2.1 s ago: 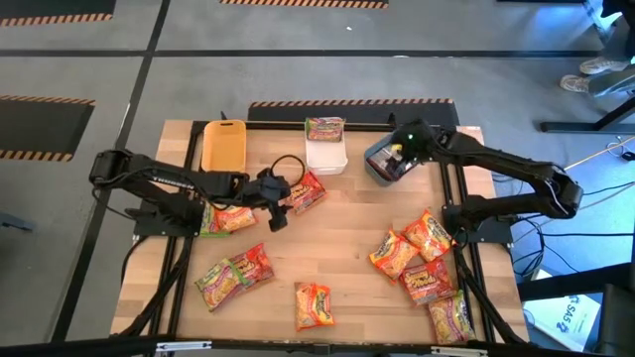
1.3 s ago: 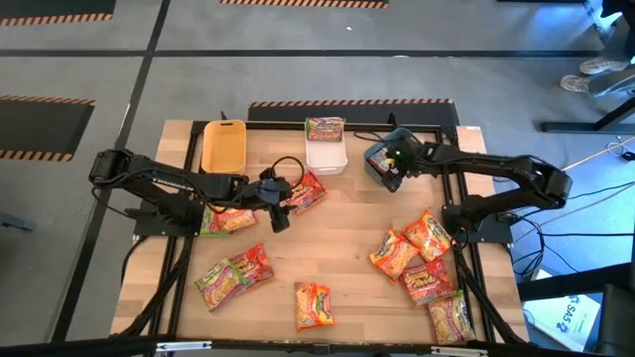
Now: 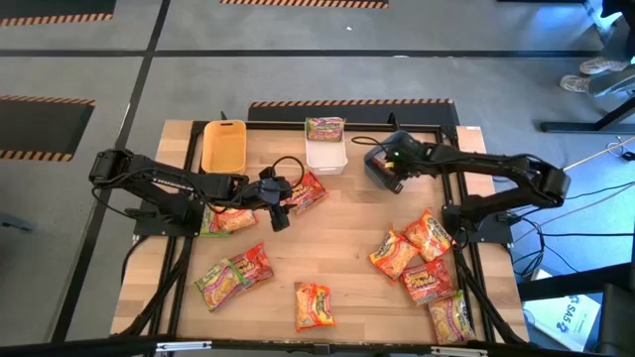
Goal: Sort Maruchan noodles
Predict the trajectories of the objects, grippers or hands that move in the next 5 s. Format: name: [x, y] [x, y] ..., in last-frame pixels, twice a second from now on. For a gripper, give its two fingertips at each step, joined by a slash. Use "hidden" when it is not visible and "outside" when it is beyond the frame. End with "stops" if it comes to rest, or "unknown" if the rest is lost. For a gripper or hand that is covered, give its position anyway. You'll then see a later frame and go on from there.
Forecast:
blue plastic bin: [391, 159] [391, 159] [391, 159] [390, 160] [387, 161] [379, 167] stops
red noodle packet: [387, 163] [387, 162] [387, 162] [387, 164] [383, 167] [375, 173] stops
robot's right gripper: [394, 168]/[394, 168] [394, 166]/[394, 166] [390, 171]/[398, 163] [390, 171]/[397, 165] [389, 170]/[390, 169] [382, 176]/[386, 171] [382, 174]/[386, 171] [383, 174]/[383, 174] [383, 171]/[383, 171] [380, 172]/[380, 172] [381, 163]/[382, 163]

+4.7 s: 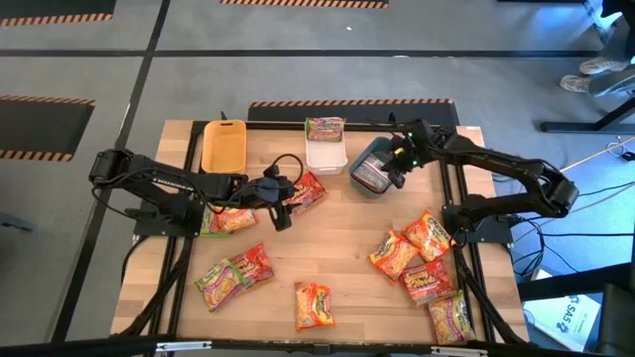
red noodle packet: [372, 175] [372, 175] [372, 175] [370, 175] [369, 176] [367, 176] [366, 177] [369, 179] [370, 182] [366, 196] [360, 213]
robot's left gripper: [299, 191]/[302, 203] [301, 190]/[304, 203] [303, 194]/[305, 207] [304, 195]/[306, 207] [304, 195]/[307, 207] [305, 194]/[308, 207] [305, 194]/[308, 206] [306, 193]/[308, 206] [307, 193]/[309, 206] [327, 193]/[328, 210] [348, 204]/[346, 219]
robot's right gripper: [381, 170]/[381, 170] [378, 165]/[382, 161] [370, 178]/[380, 163] [369, 181]/[380, 167] [369, 183]/[376, 173] [371, 181]/[375, 175] [373, 176]/[373, 176] [376, 173]/[376, 173] [376, 172]/[376, 172] [366, 187]/[366, 187] [358, 199]/[358, 199]

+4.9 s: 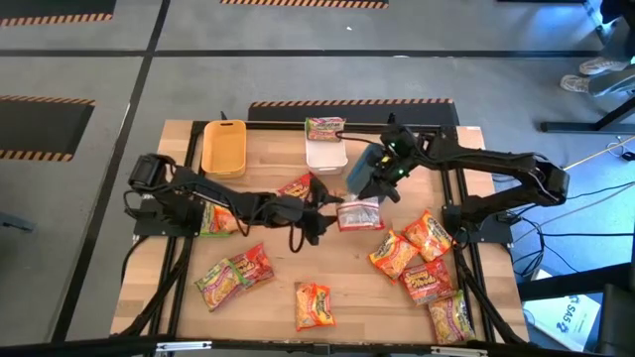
red noodle packet: [359, 213] [365, 213] [355, 208] [346, 205] [345, 206] [349, 208] [350, 207] [348, 199] [362, 175] [388, 161] [394, 160]
robot's left gripper: [344, 201]/[342, 217] [353, 208]/[352, 220] [352, 212]/[351, 218] [329, 204]/[330, 209] [333, 205]/[334, 210] [333, 204]/[335, 209] [341, 208]/[342, 213] [334, 191]/[337, 199] [307, 200]/[309, 208] [298, 202]/[301, 210] [301, 205]/[304, 213]
robot's right gripper: [359, 198]/[359, 198] [354, 200]/[354, 200] [360, 202]/[357, 196] [368, 202]/[365, 189] [361, 208]/[360, 195] [352, 218]/[350, 198] [345, 220]/[343, 204] [348, 209]/[348, 202] [361, 182]/[363, 177] [382, 168]/[385, 165] [388, 165]/[391, 161]

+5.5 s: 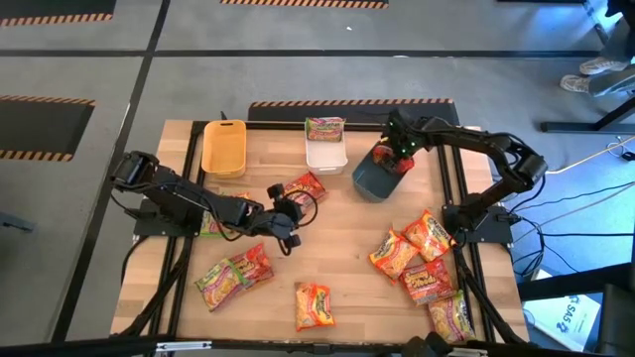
blue plastic bin: [380, 170] [382, 166] [385, 163] stops
red noodle packet: [393, 159] [397, 155] [402, 152] [405, 150] stops
red noodle packet: [303, 192] [303, 192] [303, 192] [303, 192] [303, 192] [303, 192] [303, 192] [303, 192] [311, 211] [315, 229] [314, 239]
robot's left gripper: [303, 206]/[306, 214] [303, 207]/[306, 215] [303, 207]/[306, 214] [304, 207]/[306, 214] [309, 207]/[312, 215] [318, 245]/[317, 260] [296, 246]/[299, 260] [295, 184]/[306, 191] [307, 198]/[314, 209] [318, 229]/[316, 244] [302, 241]/[303, 255]
robot's right gripper: [384, 163]/[394, 154] [386, 160]/[396, 151] [398, 148]/[409, 138] [402, 144]/[415, 135] [390, 171]/[399, 159] [372, 252]/[374, 236] [357, 284]/[356, 267] [356, 261]/[359, 244] [355, 241]/[359, 225] [343, 245]/[343, 228] [326, 234]/[333, 220]

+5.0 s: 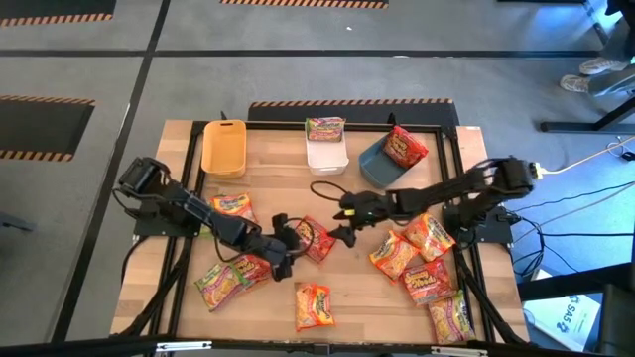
red noodle packet: [314, 239] [316, 237] [316, 236] [316, 231] [333, 208] [380, 153] [394, 150] [397, 153] stops
robot's right gripper: [326, 234]/[333, 220] [319, 242]/[326, 231] [315, 242]/[320, 233] [315, 237]/[317, 233] [333, 212]/[335, 207] [386, 156]/[390, 152] [391, 155]/[395, 150] [391, 158]/[396, 153] [395, 158]/[405, 147] [398, 155]/[409, 144] [393, 184]/[403, 171]

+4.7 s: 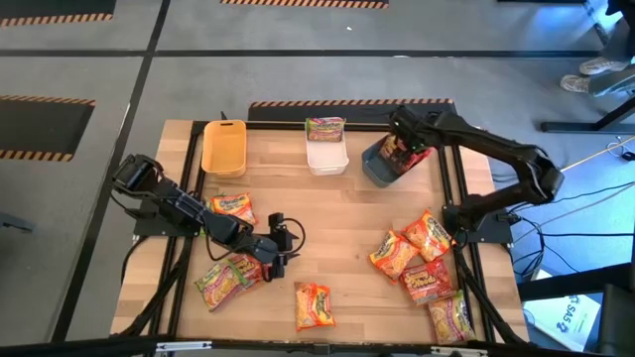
red noodle packet: [427, 282] [427, 282] [427, 282] [398, 284] [359, 260] [340, 238] [332, 232] [325, 233] stops
orange noodle packet: [394, 255] [394, 255] [394, 255] [392, 252] [386, 242] [383, 236] stops
robot's left gripper: [299, 240]/[299, 254] [301, 240]/[302, 255] [301, 253]/[302, 268] [298, 263]/[299, 278] [299, 258]/[301, 272] [303, 238]/[307, 252] [315, 227]/[320, 240] stops
robot's right gripper: [399, 155]/[411, 143] [392, 218]/[401, 204] [420, 283]/[424, 275] [397, 301]/[398, 301] [349, 270]/[349, 270] [322, 220]/[322, 219] [343, 216]/[343, 215] [345, 229]/[349, 219] [327, 236]/[331, 223] [316, 239]/[324, 222] [319, 241]/[328, 223]

